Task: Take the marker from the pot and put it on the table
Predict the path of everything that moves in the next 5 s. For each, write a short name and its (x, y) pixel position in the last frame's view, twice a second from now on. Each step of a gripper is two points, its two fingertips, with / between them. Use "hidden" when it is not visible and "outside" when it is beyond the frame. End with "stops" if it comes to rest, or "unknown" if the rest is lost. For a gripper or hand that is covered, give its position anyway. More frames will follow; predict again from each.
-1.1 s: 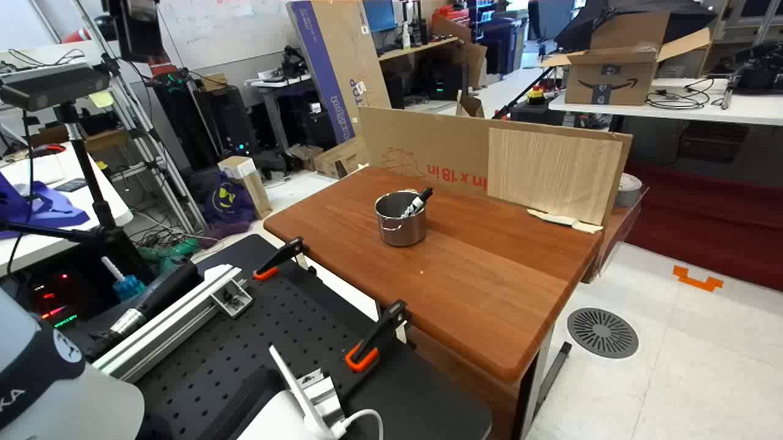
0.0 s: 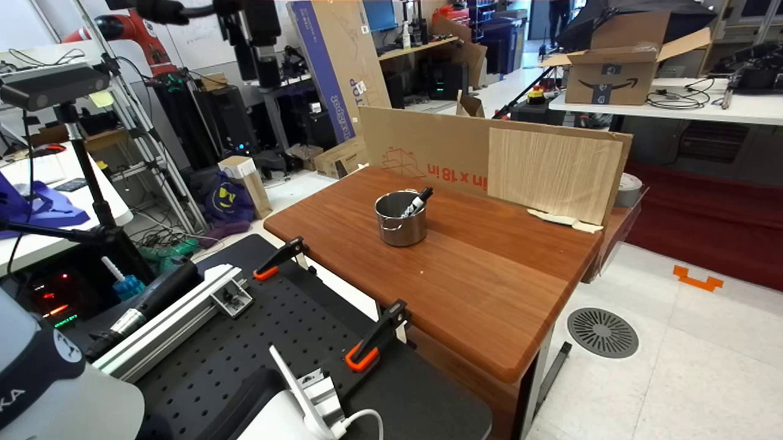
black and white marker: (412, 208) (412, 208) (412, 208) (412, 208) (412, 208) (412, 208) (412, 206) (402, 192) (374, 166) (347, 141) (352, 161)
gripper: (273, 87)/(255, 81) (342, 117)/(327, 95) (383, 148)/(373, 117) (409, 169)/(402, 137) (419, 191)/(415, 161) (423, 208)/(422, 184) (428, 202)/(428, 194) (428, 182)/(428, 176) (408, 124)/(407, 118) (367, 122)/(365, 118) (371, 149)/(369, 145)

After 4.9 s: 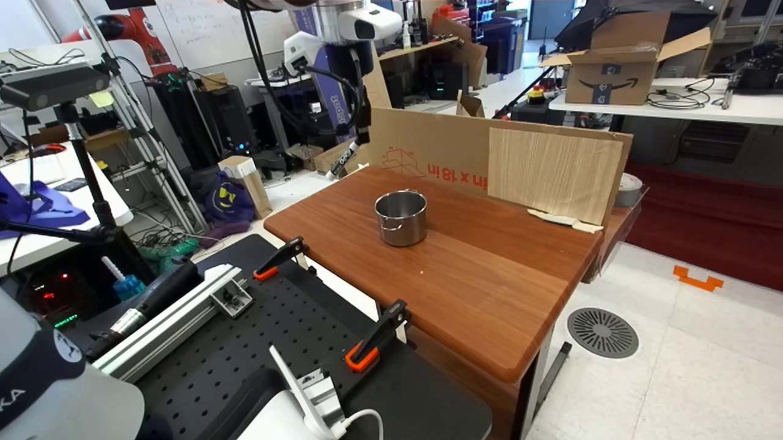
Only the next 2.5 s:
black and white marker: (346, 155) (366, 177) (366, 192) (364, 200) stops
gripper: (365, 143)/(363, 139) (385, 165)/(382, 161) (388, 185)/(386, 181) (387, 199)/(385, 195) (391, 201)/(385, 192) (393, 197)/(383, 181)

